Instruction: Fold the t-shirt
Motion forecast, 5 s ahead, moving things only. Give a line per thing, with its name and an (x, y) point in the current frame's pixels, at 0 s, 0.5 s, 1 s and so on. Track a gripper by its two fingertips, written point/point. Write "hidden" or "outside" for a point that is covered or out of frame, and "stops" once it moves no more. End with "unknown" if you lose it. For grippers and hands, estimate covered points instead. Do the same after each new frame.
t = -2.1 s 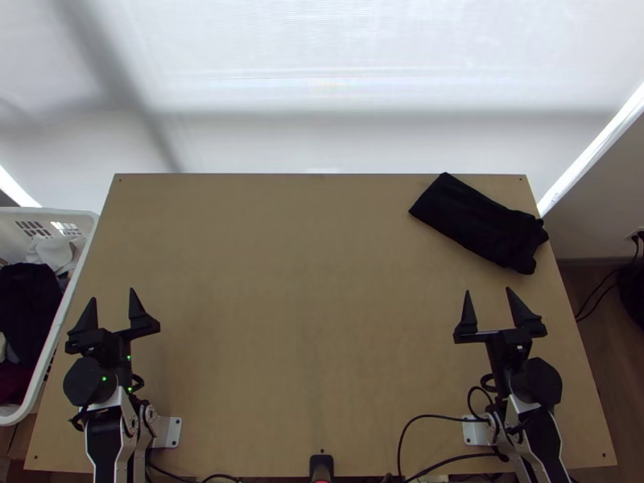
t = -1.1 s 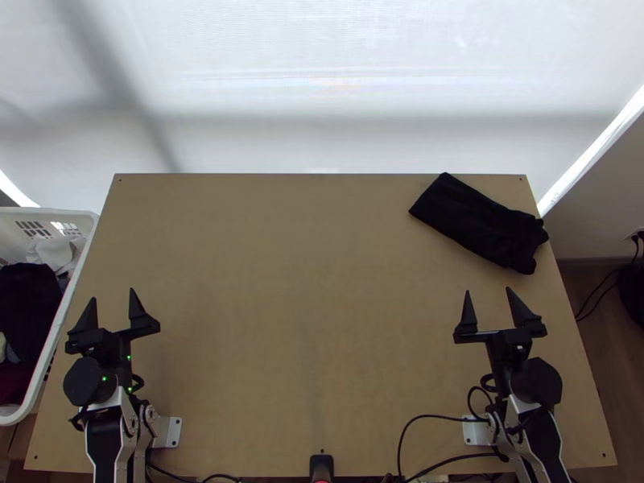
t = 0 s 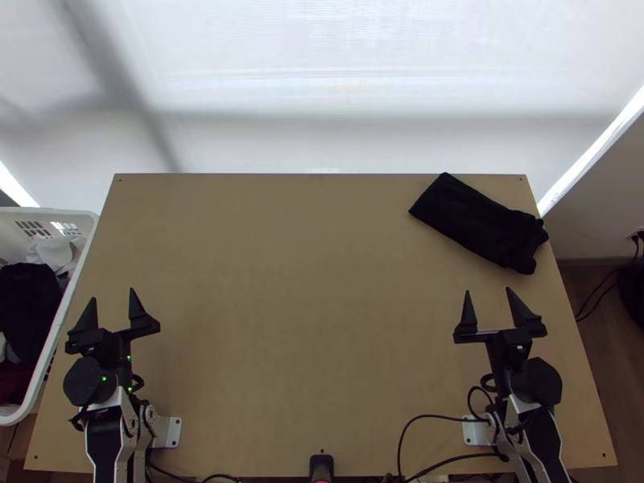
black t-shirt: (22, 307) (22, 307) (22, 307) (22, 307) (22, 307) (22, 307) (22, 307) (22, 307) (24, 299) (37, 257) (95, 213)
robot's left gripper: (116, 291)/(116, 291) (116, 291)/(116, 291) (124, 290)/(124, 290) (110, 293)/(110, 293) (44, 275)/(44, 275) outside outside (11, 281)/(11, 281) outside outside (52, 108)/(52, 108)

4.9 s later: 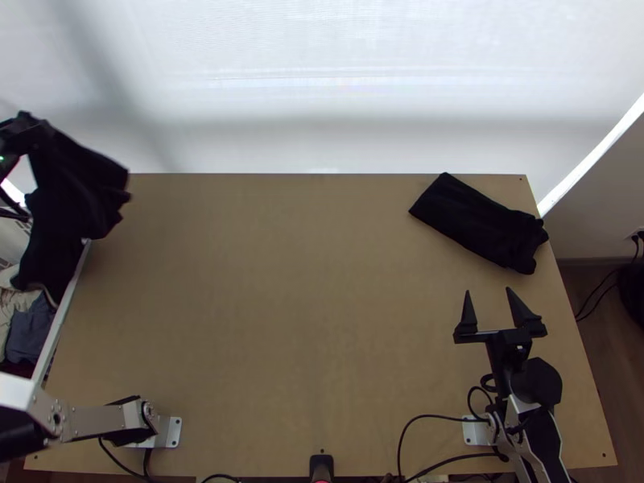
black t-shirt: (69, 208) (197, 232) (204, 252) (213, 268) (229, 271) (235, 274) stops
robot's left gripper: (27, 114)/(27, 114) (190, 170)/(190, 170) (288, 238)/(288, 238) (355, 243)/(355, 243) (372, 228)/(372, 228) (279, 172)/(279, 172) (274, 213)/(274, 213) (209, 206)/(209, 206) (155, 272)/(155, 272) (161, 282)/(161, 282) (153, 270)/(153, 270)

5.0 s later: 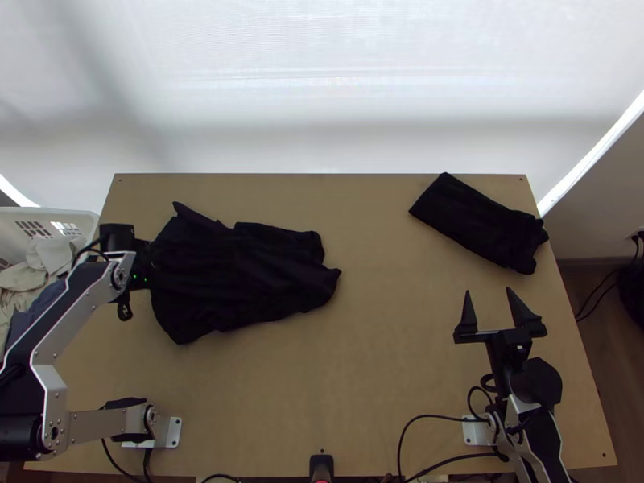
black t-shirt: (235, 275) (244, 271) (252, 268) (263, 263) (275, 258) (280, 256) stops
robot's left gripper: (153, 270)/(153, 270) (150, 203)/(150, 203) (235, 210)/(235, 210) (329, 217)/(329, 217) (366, 216)/(366, 216) (345, 188)/(345, 188) (274, 137)/(274, 137) (204, 113)/(204, 113) (153, 117)/(153, 117) (122, 124)/(122, 124) (119, 131)/(119, 131)
robot's right gripper: (488, 288)/(488, 288) (488, 288)/(488, 288) (488, 288)/(488, 288) (488, 288)/(488, 288) (488, 288)/(488, 288) (490, 287)/(490, 287) (481, 281)/(481, 281) (417, 257)/(417, 257) (341, 243)/(341, 243) (309, 241)/(309, 241) (296, 240)/(296, 240)

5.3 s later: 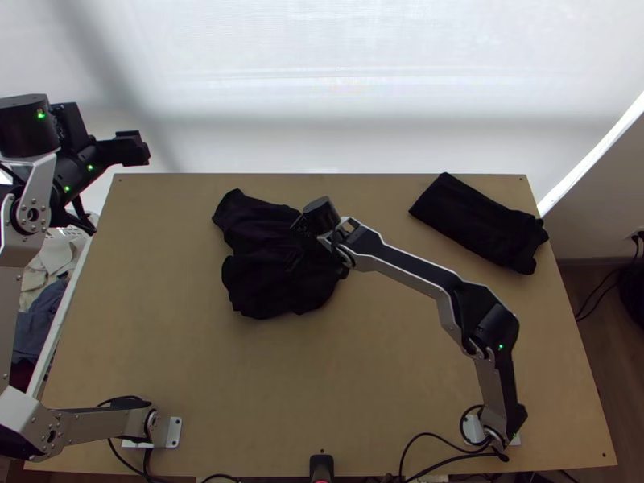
black t-shirt: (280, 256) (280, 255) (284, 250) (289, 246) (293, 243) (297, 240) (285, 214) (274, 187) (268, 183) (259, 206) (278, 254)
robot's left gripper: (118, 133)/(118, 133) (119, 133)/(119, 133) (140, 166)/(140, 166) (174, 186)/(174, 186) (212, 215)/(212, 215) (233, 223)/(233, 223) (231, 212)/(231, 212) (165, 129)/(165, 129) (117, 118)/(117, 118) (34, 119)/(34, 119) (109, 191)/(158, 187)
robot's right gripper: (292, 244)/(292, 244) (293, 243)/(293, 243) (307, 216)/(307, 216) (341, 194)/(341, 194) (358, 186)/(358, 186) (359, 186)/(359, 186) (364, 179)/(364, 179) (387, 148)/(387, 148) (434, 118)/(434, 118) (486, 135)/(486, 135) (450, 174)/(450, 174)

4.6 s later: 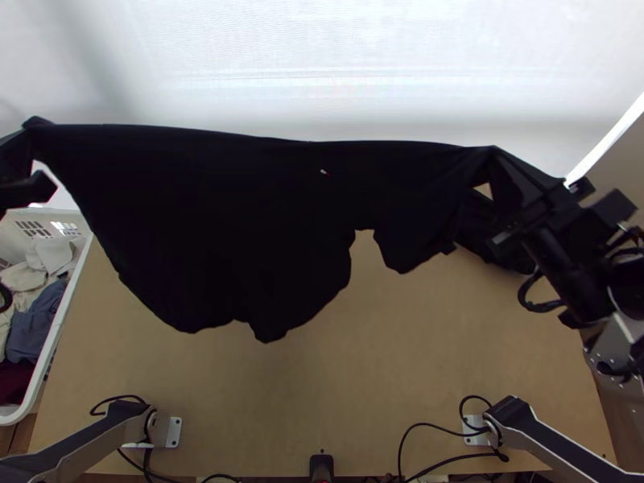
black t-shirt: (257, 212) (283, 265) (296, 244) (299, 234) (302, 240) stops
robot's left gripper: outside/(53, 119) (143, 192)/(143, 192) (185, 159)/(223, 155) (233, 131)/(233, 131) (235, 151)/(235, 151) (244, 225)/(244, 225) (269, 295)/(269, 295) (292, 335)/(292, 335) (304, 332)/(304, 332) (310, 338)/(310, 338) (310, 331)/(310, 331)
robot's right gripper: (496, 138)/(496, 138) (444, 178)/(444, 178) (435, 155)/(435, 155) (423, 157)/(423, 157) (421, 157)/(421, 157) (411, 162)/(411, 162) (406, 165)/(406, 165) (414, 162)/(414, 162) (417, 161)/(417, 161) (425, 159)/(425, 159) (429, 156)/(429, 156)

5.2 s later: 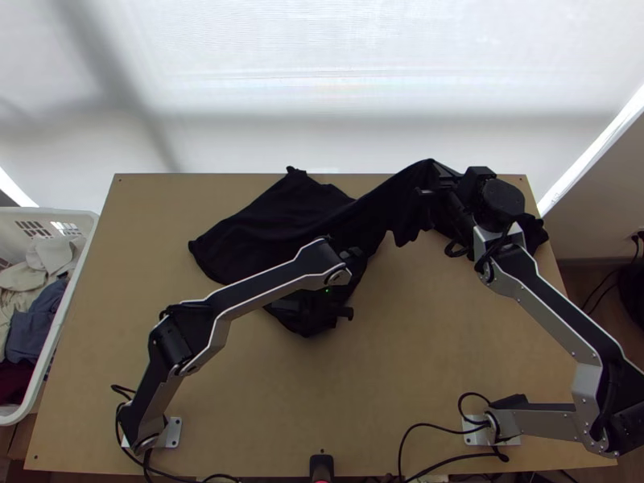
black t-shirt: (306, 242) (307, 239) (308, 237) (300, 221) (291, 205) (281, 167) (290, 122) (298, 199) (305, 305) (312, 340) (317, 331)
robot's left gripper: (309, 333)/(309, 333) (305, 335)/(305, 335) (297, 320)/(297, 320) (275, 256)/(275, 256) (200, 162)/(207, 159) (85, 110)/(120, 75) (17, 82)/(49, 36) outside outside (82, 271)/(106, 251) (140, 251)/(145, 246)
robot's right gripper: (430, 155)/(430, 155) (433, 156)/(433, 156) (436, 157)/(436, 157) (459, 161)/(459, 161) (464, 156)/(464, 156) (442, 134)/(442, 134) (509, 32)/(509, 32) outside outside (522, 249)/(522, 249) (460, 223)/(460, 223)

